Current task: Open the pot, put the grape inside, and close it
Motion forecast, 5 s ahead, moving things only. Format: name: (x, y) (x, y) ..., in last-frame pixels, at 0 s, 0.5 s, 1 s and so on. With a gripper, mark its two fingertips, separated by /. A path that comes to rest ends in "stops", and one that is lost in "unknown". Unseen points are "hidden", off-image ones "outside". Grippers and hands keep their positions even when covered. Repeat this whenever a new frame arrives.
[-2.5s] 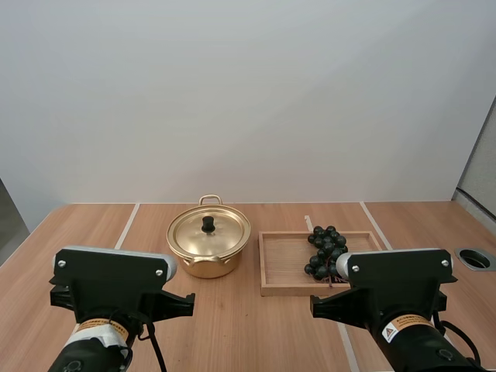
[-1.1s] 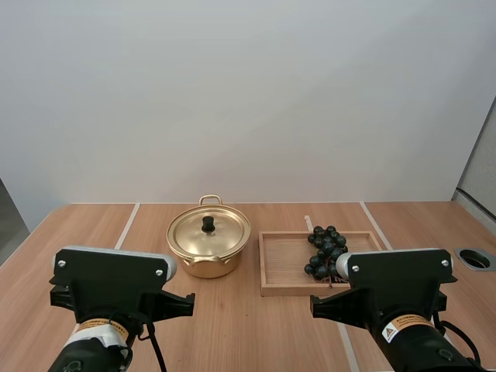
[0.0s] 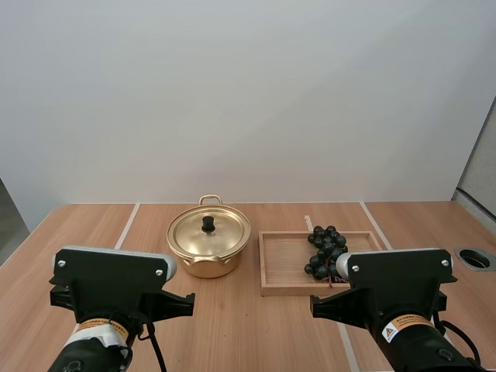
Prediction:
robot's left gripper: (145, 267)/(145, 267) (141, 235)/(141, 235) (123, 176)/(123, 176) (134, 157)/(134, 157) (149, 177)/(149, 177) (150, 177)/(150, 177) (159, 168)/(176, 179) (168, 186)/(198, 207) (186, 184)/(215, 199) (202, 196)/(228, 211) (201, 213)/(226, 227)
robot's right gripper: (355, 275)/(356, 275) (359, 250)/(360, 250) (382, 176)/(382, 176) (369, 149)/(369, 149) (353, 153)/(353, 153) (349, 165)/(349, 165) (347, 158)/(347, 158) (315, 162)/(354, 148) stops

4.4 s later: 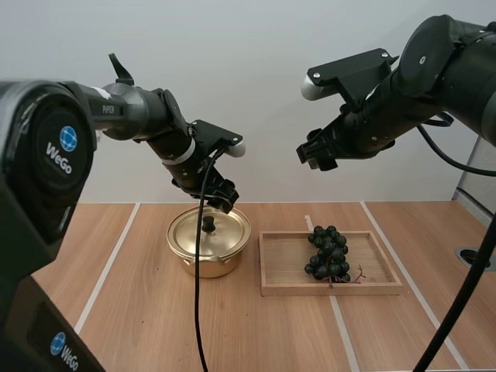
gold pot lid with black knob: (208, 231) (208, 231) (208, 231) (207, 223) (204, 182) (198, 132) (192, 83) (190, 65) stops
bunch of dark grapes: (328, 255) (328, 255) (328, 255) (328, 255) (328, 255) (328, 255) (328, 255) (328, 255) (328, 255) (328, 253) (326, 238)
robot's left gripper: (204, 196)/(230, 211) (201, 212)/(226, 225) (202, 215)/(224, 227) (208, 220)/(217, 225) (205, 159)/(215, 165) (191, 84)/(205, 92) (181, 49)/(197, 59) (181, 46)/(198, 56) (182, 50)/(199, 60) stops
robot's right gripper: (311, 161)/(351, 148) (311, 161)/(351, 148) (311, 161)/(351, 148) (311, 162)/(351, 149) (311, 189)/(349, 179) (316, 239)/(353, 229) (316, 252)/(352, 243) (313, 265)/(347, 257) (312, 276)/(345, 269) (317, 278)/(339, 273) (319, 259)/(340, 255)

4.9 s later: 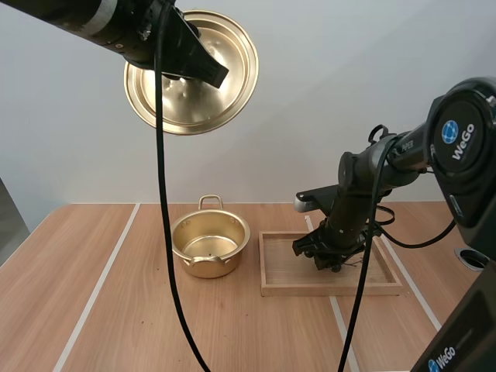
gold pot lid with black knob: (191, 72) (187, 48) (182, 24) (177, 0) hidden hidden hidden hidden hidden hidden hidden
bunch of dark grapes: (327, 243) (323, 214) (320, 185) (316, 157) (268, 165) (227, 191) (212, 216) (212, 227) (210, 232) (208, 237) (208, 237)
robot's left gripper: (183, 53)/(199, 63) (183, 53)/(199, 63) (187, 45)/(204, 54) outside outside outside outside outside outside outside outside
robot's right gripper: (318, 265)/(340, 261) (322, 242)/(343, 237) (326, 222)/(348, 216) (303, 177)/(324, 171) (252, 192)/(271, 185) (214, 210)/(231, 201) (208, 238)/(225, 229) (209, 246)/(224, 237) (201, 247)/(216, 238) (204, 260)/(218, 250) (207, 260)/(221, 250)

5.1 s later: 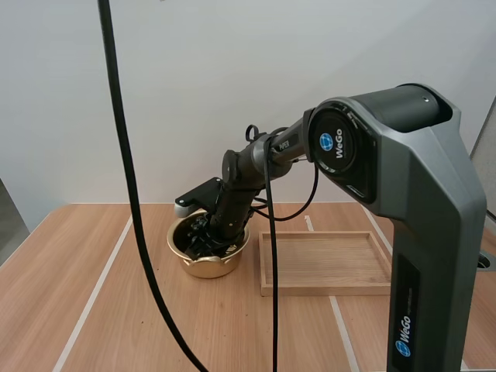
gold pot lid with black knob: hidden hidden hidden hidden hidden hidden (179, 0) (190, 45) (198, 122) (198, 184) (205, 205)
robot's left gripper: outside outside outside outside outside outside outside (182, 5)/(199, 13) (194, 118)/(207, 123) (195, 172)/(208, 176) (203, 194)/(214, 199)
robot's right gripper: (208, 260)/(221, 250) (203, 260)/(225, 244) (198, 253)/(223, 236) (200, 248)/(225, 231) (198, 224)/(223, 206) (239, 171)/(269, 156) (319, 138)/(335, 133) (366, 135)/(366, 135) (364, 122)/(364, 122) stops

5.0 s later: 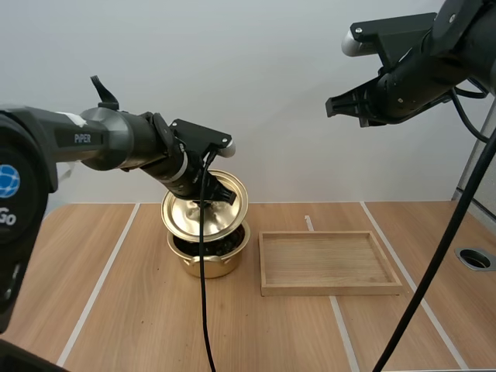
gold pot lid with black knob: (205, 205) (205, 220) (205, 225) (205, 231) (205, 230) stops
robot's left gripper: (203, 194)/(214, 199) (204, 208)/(215, 213) (204, 213)/(215, 218) (205, 219)/(215, 223) (206, 217)/(216, 222) (207, 217)/(217, 222) (199, 213)/(226, 226) (201, 172)/(230, 185) (186, 79)/(210, 90) (186, 73)/(186, 73) (146, 53)/(146, 53)
robot's right gripper: (365, 119)/(366, 119) (365, 119)/(366, 119) (365, 119)/(365, 119) (363, 118)/(363, 118) (361, 118)/(361, 118) (360, 118)/(360, 118) (360, 118)/(360, 118) (359, 121)/(359, 121) (358, 124)/(359, 124) (346, 119)/(346, 119) (345, 98)/(345, 98)

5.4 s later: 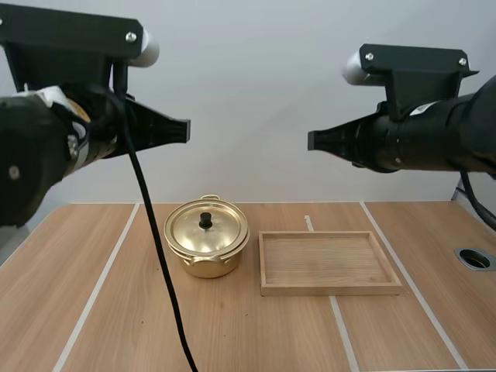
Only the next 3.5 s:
robot's left gripper: (134, 111)/(134, 111) (129, 183)/(129, 183) (135, 205)/(135, 205) (135, 204)/(135, 204) (126, 203)/(126, 203) (141, 255)/(141, 255) (141, 267)/(141, 267) (141, 267)/(141, 267)
robot's right gripper: (347, 144)/(347, 144) (345, 186)/(345, 186) (346, 190)/(346, 190) (354, 179)/(354, 179) (358, 201)/(358, 201) (369, 230)/(369, 230) (363, 263)/(363, 263) (358, 276)/(358, 276)

